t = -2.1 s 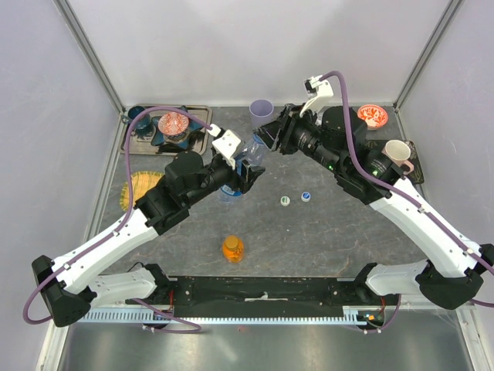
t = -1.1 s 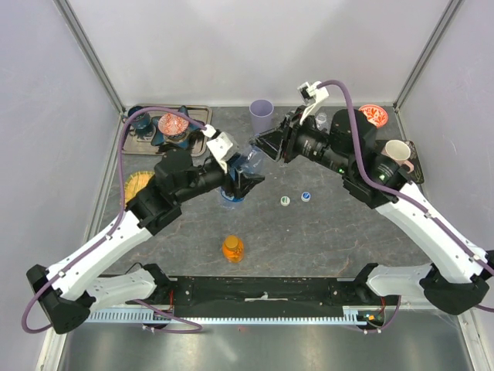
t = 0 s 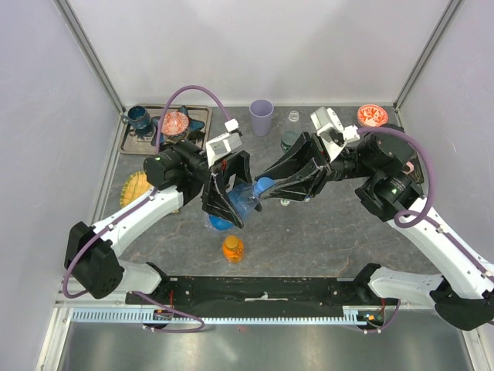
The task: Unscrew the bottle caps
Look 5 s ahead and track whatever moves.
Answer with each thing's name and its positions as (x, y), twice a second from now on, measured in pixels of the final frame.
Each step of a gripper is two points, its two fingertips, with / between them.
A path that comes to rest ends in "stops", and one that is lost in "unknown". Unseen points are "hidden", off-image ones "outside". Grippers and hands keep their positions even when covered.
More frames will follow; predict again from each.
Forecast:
clear bottle with blue label: (236, 205) (238, 196) (235, 191) (212, 197) (211, 200) (212, 201) (223, 195) (235, 190) (236, 190) (236, 189) (246, 167)
plain blue cap: (265, 185) (272, 168) (311, 136) hidden hidden hidden hidden (294, 220) stops
robot's left gripper: (260, 208)/(245, 222) (263, 197)/(249, 213) (258, 180)/(257, 197) (224, 181)/(233, 198) (224, 185)/(233, 200) (224, 187)/(233, 202) (225, 187)/(234, 202) (248, 179)/(254, 193) (254, 175)/(258, 191) (254, 176)/(259, 191) (223, 160)/(241, 178)
robot's right gripper: (259, 194)/(255, 182) (264, 172)/(264, 161) (292, 146)/(299, 142) (293, 215)/(300, 214) (293, 220)/(300, 219) (288, 217)/(301, 216) (284, 194)/(304, 192) (266, 146)/(287, 137) (246, 157)/(264, 148) (247, 157)/(250, 154) (251, 140)/(258, 137)

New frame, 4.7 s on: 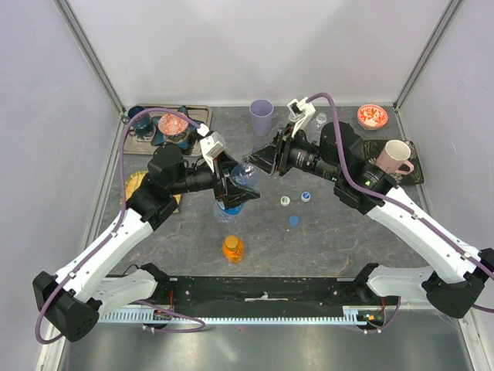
clear bottle with blue label: (236, 189) (252, 152) (260, 137) (262, 141) stops
robot's left gripper: (251, 172)/(259, 193) (197, 159)/(221, 172) (185, 176)/(209, 188) (184, 179)/(209, 191) (185, 179)/(210, 191) (187, 179)/(211, 191) (187, 179)/(211, 191) (182, 177)/(208, 186) (165, 188)/(192, 188) (160, 193)/(187, 193) (161, 195)/(188, 195)
robot's right gripper: (246, 156)/(251, 153) (261, 119)/(269, 117) (256, 124)/(264, 123) (260, 118)/(268, 117) (259, 122)/(267, 122) (257, 125)/(272, 124) (253, 126)/(275, 124) (252, 146)/(277, 138) (227, 232)/(245, 215) (219, 247)/(236, 231) (224, 244)/(233, 236)

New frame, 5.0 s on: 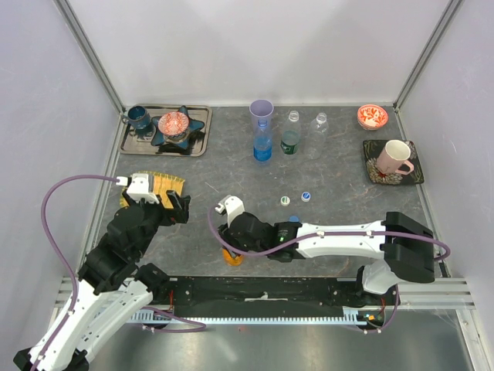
orange juice bottle: (233, 251) (245, 218) (268, 185) (253, 185) (244, 185) (243, 186) (252, 180) (245, 172) (242, 169) (242, 176) (247, 193)
orange cap: hidden hidden hidden hidden hidden hidden (261, 164) (253, 158) hidden (249, 163) (256, 175)
robot's left gripper: (161, 195)/(188, 195) (175, 173)/(202, 176) (248, 155)/(255, 172) (255, 170)/(254, 190) (257, 178)/(255, 200) (257, 183)/(255, 200) (258, 180)/(265, 196) (244, 164)/(258, 180) (243, 163)/(258, 179) (245, 169)/(257, 186) (263, 194)/(256, 212)
robot's right gripper: (225, 244)/(234, 236) (242, 205)/(253, 199) (275, 163)/(287, 161) (254, 168)/(262, 164) (243, 169)/(251, 164) (242, 167)/(250, 163) (246, 153)/(263, 148) (245, 147)/(262, 146) (245, 149)/(254, 148) (245, 156)/(253, 153) (251, 177)/(255, 166)

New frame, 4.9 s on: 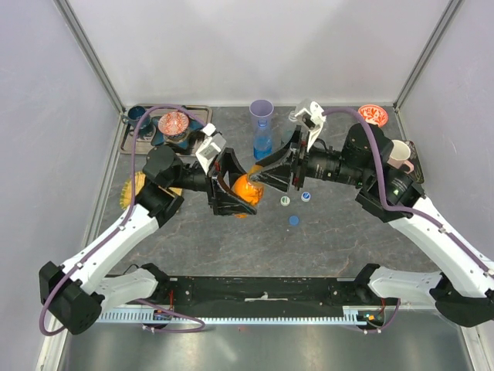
orange juice bottle: (247, 192) (246, 198) (245, 202) (248, 183) (243, 168) (242, 167) (240, 167) (243, 176) (249, 198) (247, 211) (234, 205)
orange cap: (256, 174) (257, 181) (258, 186) (257, 169) (250, 155) hidden hidden (250, 163) (259, 183) (266, 195) (272, 184)
robot's left gripper: (263, 193)/(257, 211) (261, 211)/(247, 227) (262, 203)/(252, 222) (259, 184)/(260, 203) (245, 161)/(259, 178) (239, 157)/(256, 173) (239, 159)/(255, 175) (244, 166)/(257, 185) (268, 203)/(259, 225) (266, 217)/(250, 236) (263, 207)/(253, 224)
robot's right gripper: (251, 175)/(255, 165) (255, 199)/(253, 185) (253, 200)/(256, 177) (254, 178)/(264, 150) (242, 143)/(263, 137) (237, 147)/(254, 143) (240, 146)/(250, 144) (242, 157)/(249, 151) (256, 190)/(257, 177) (260, 209)/(256, 194) (270, 176)/(273, 162)

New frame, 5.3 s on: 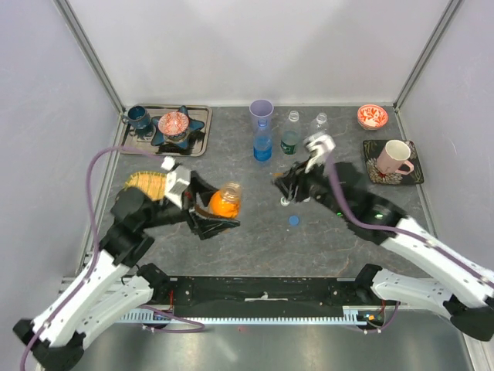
orange juice bottle: (225, 202) (203, 206) (201, 207) (205, 206) (218, 201) (224, 199) (229, 197) (245, 184) (293, 160) (331, 164) (327, 171)
orange cap: (277, 176) hidden hidden (264, 219) stops
robot's left gripper: (238, 199)/(240, 220) (210, 200)/(220, 217) (209, 203)/(220, 219) (209, 203)/(220, 219) (227, 200)/(237, 214) (237, 195)/(245, 210) (239, 196)/(247, 212) (220, 182)/(239, 197) (190, 184)/(213, 196) (190, 193)/(213, 203) (191, 197)/(214, 207)
robot's right gripper: (273, 179)/(282, 174) (266, 221)/(275, 218) (260, 218)/(269, 216) (256, 215)/(274, 210) (248, 171)/(269, 163) (230, 191)/(246, 179) (232, 188)/(237, 184) (237, 179)/(245, 174) (305, 143)/(318, 143) (335, 153)/(345, 157) (330, 160)/(339, 164)

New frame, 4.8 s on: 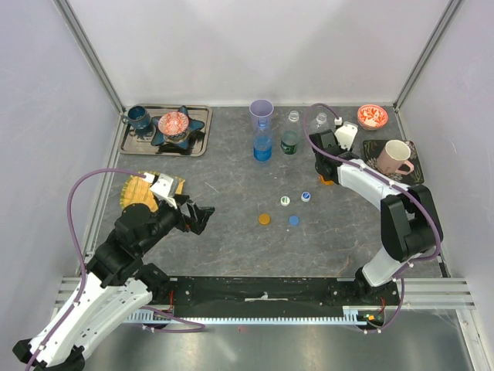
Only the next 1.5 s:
robot's right gripper: (331, 161)/(340, 164) (327, 160)/(337, 164) (322, 161)/(338, 166) (323, 153)/(342, 160)

